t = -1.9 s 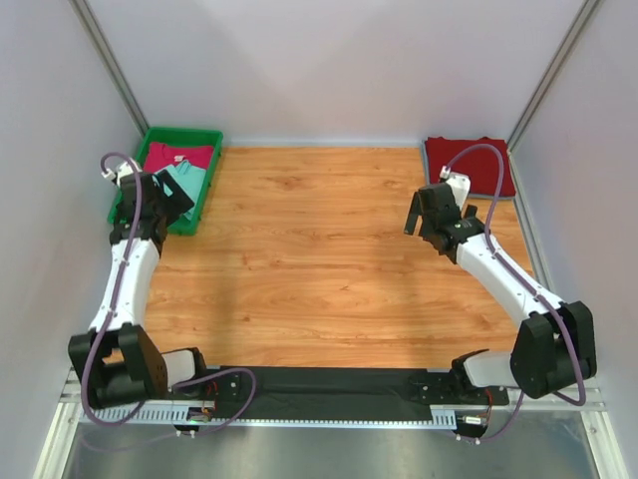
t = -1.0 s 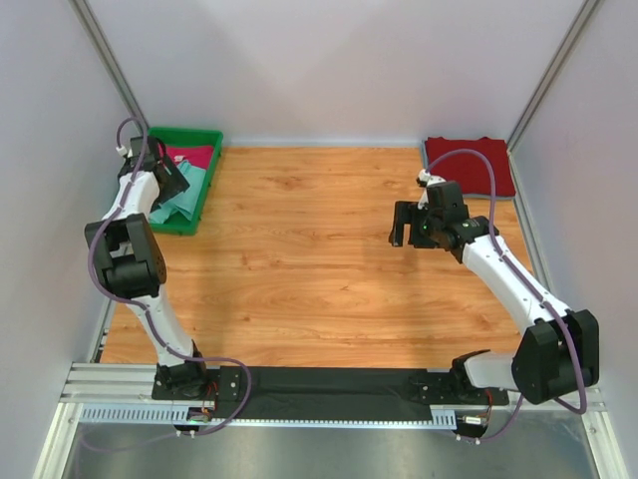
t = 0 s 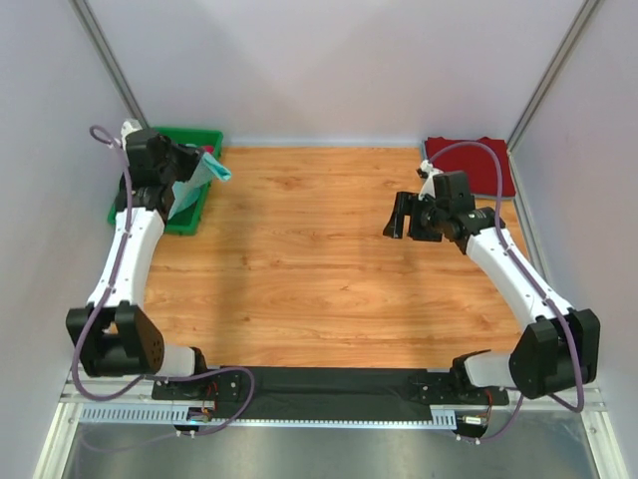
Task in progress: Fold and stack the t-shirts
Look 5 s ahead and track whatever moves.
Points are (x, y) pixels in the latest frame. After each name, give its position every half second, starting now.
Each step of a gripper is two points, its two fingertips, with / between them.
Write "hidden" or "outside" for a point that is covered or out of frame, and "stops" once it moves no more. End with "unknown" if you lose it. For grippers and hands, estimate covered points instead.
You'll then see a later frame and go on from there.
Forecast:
turquoise t-shirt: (189, 185) (237, 160) (306, 272) (305, 275) (304, 277) (302, 278) (299, 284) (299, 280) (289, 259) (243, 259) (267, 222)
robot's left gripper: (200, 149)/(200, 149) (273, 121)/(274, 121) (282, 258)/(304, 256) (294, 271)/(312, 269) (291, 272)/(291, 272) (277, 338)/(277, 338) (273, 344)/(273, 344) (267, 330)/(267, 330) (186, 238)/(186, 238) (77, 228)/(77, 228) (113, 217)/(113, 217)
robot's right gripper: (385, 232)/(409, 234) (390, 233)/(416, 234) (380, 261)/(404, 263) (342, 293)/(360, 291) (355, 299)/(375, 297) (338, 303)/(353, 298) (328, 302)/(338, 297) (338, 293)/(338, 293) (385, 185)/(385, 185) (371, 183)/(371, 183) (327, 136)/(327, 136)

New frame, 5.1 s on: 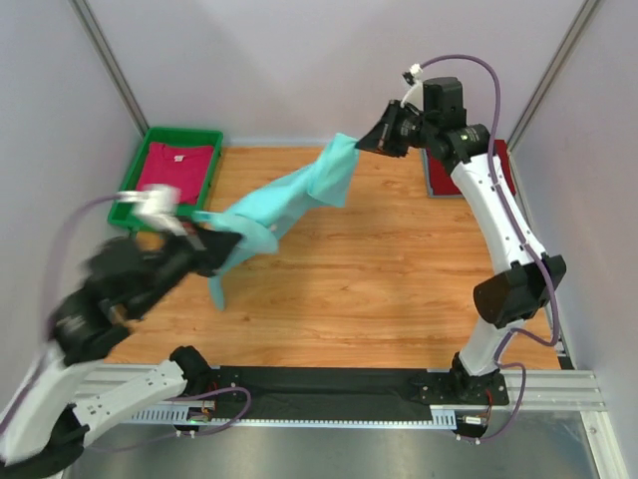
turquoise t-shirt: (276, 210) (381, 272) (382, 272) (379, 270) (360, 259) (348, 247) (346, 249) (341, 253) (335, 260) (329, 266) (327, 268)
robot's left gripper: (245, 234)/(245, 234) (359, 303)/(384, 323) (309, 264)/(333, 267) (290, 280)/(298, 280) (273, 292)/(274, 292) (253, 297)/(260, 296) (289, 260)/(302, 257) (277, 276)/(290, 271) (259, 302)/(273, 297) stops
robot's right gripper: (358, 146)/(358, 146) (409, 212)/(423, 216) (400, 253)/(420, 258) (396, 251)/(399, 252) (376, 233)/(380, 234) (347, 204)/(356, 205) (411, 241)/(430, 246) (401, 246)/(418, 251) (382, 231)/(395, 238) (375, 238)/(379, 242) (377, 232)/(377, 232)

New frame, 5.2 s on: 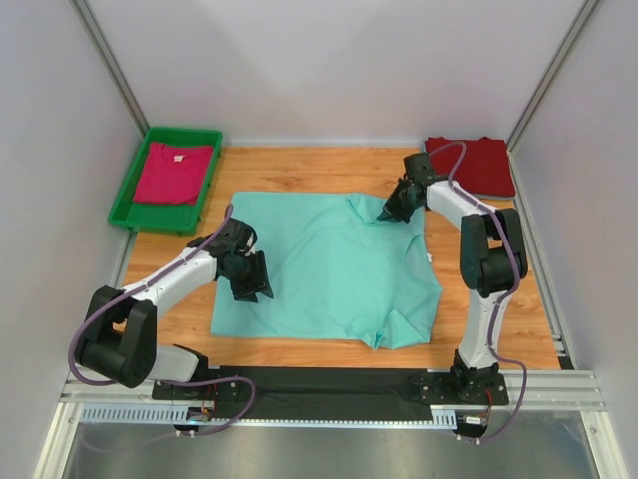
turquoise t-shirt: (327, 268) (328, 266) (328, 263) (325, 259) (323, 258) (321, 256) (316, 234) (314, 222) (315, 223) (317, 226) (319, 228)
robot's left gripper: (258, 300)/(272, 296) (253, 294)/(272, 289) (254, 288)/(273, 283) (252, 265)/(270, 258) (249, 276)/(269, 270) (257, 264)/(279, 258) (253, 218)/(271, 211) (257, 223)/(277, 217) (280, 288)/(302, 287) (274, 289)/(297, 286) (317, 285)/(338, 285)
robot's right gripper: (381, 218)/(381, 218) (405, 149)/(416, 157) (382, 235)/(393, 239) (365, 222)/(376, 223) (384, 237)/(402, 239) (394, 275)/(414, 278) (380, 239)/(398, 240) (384, 237)/(405, 237) (358, 275)/(370, 274) (376, 283)/(392, 286) (411, 254)/(426, 261)

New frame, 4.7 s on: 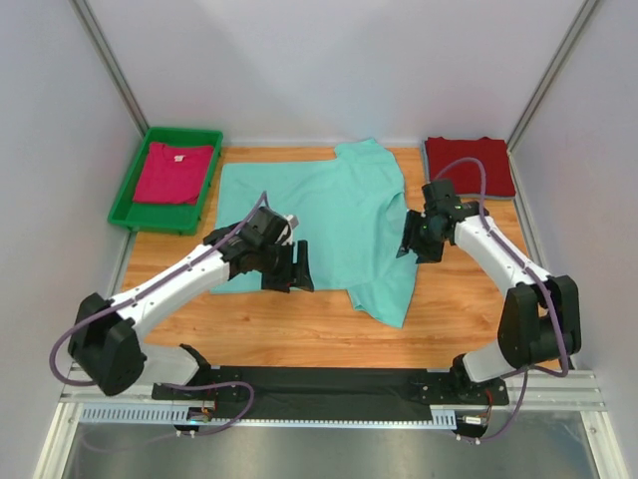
turquoise t-shirt: (319, 228) (319, 228) (319, 228) (319, 228) (319, 228) (319, 228) (319, 228) (319, 228) (318, 224) (314, 208) (309, 198)
robot's left gripper: (291, 290)/(313, 289) (316, 290)/(338, 291) (271, 272)/(291, 268) (217, 292)/(228, 284) (208, 297)/(217, 287) (210, 298)/(217, 290) (214, 292)/(214, 292) (213, 291)/(213, 291) (210, 287)/(210, 287) (199, 221)/(199, 221) (168, 121)/(168, 121)
robot's right gripper: (399, 256)/(416, 261) (406, 251)/(417, 256) (418, 252)/(431, 258) (401, 294)/(412, 300) (398, 301)/(411, 309) (398, 302)/(412, 310) (399, 316)/(410, 324) (395, 323)/(398, 325) (416, 308)/(416, 308) (437, 209)/(437, 209) (480, 153)/(480, 153)

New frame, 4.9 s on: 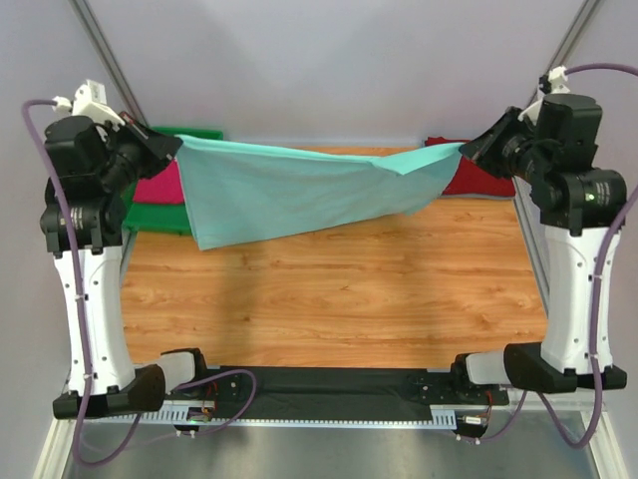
turquoise t-shirt: (304, 187) (324, 231) (326, 248) (328, 265) (329, 277) (329, 282) (330, 289) (331, 293) stops
robot's left gripper: (179, 139)/(179, 139) (125, 150)/(125, 150) (183, 136)/(183, 136) (237, 206)/(237, 206) (241, 192)/(241, 192) (235, 210)/(235, 210) (230, 234)/(230, 234) (229, 242)/(229, 242) (228, 246)/(228, 246) (224, 241)/(236, 238) (242, 238)/(249, 237)
robot's right gripper: (465, 148)/(465, 148) (560, 196)/(560, 196) (495, 125)/(495, 125) (427, 171)/(427, 171) (414, 186)/(414, 186) (421, 218)/(421, 218) (419, 262)/(419, 262) (419, 278)/(419, 278) (417, 285)/(417, 285) (419, 250)/(432, 258) (423, 234)/(433, 242)

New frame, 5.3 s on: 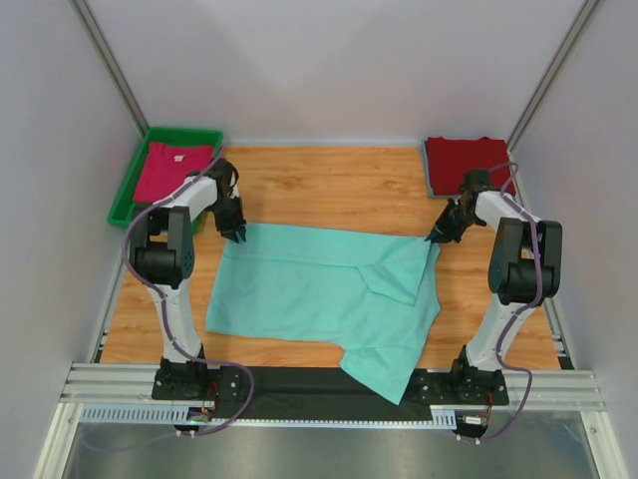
turquoise t-shirt: (331, 294) (332, 285) stops
robot's left gripper: (239, 241)/(245, 239) (234, 240)/(243, 236) (245, 248)/(256, 245) (245, 264)/(254, 261) (244, 266)/(254, 264) (245, 267)/(254, 265) (255, 267)/(263, 264) (273, 270)/(280, 268) stops
robot's right gripper: (428, 240)/(429, 241) (429, 222)/(433, 224) (395, 239)/(411, 243) (364, 269)/(379, 263) (371, 272)/(387, 262) (377, 240)/(394, 231) (378, 235)/(391, 233) (356, 264)/(360, 264) (361, 266)/(368, 266) (363, 252)/(373, 252) (357, 257)/(365, 258)

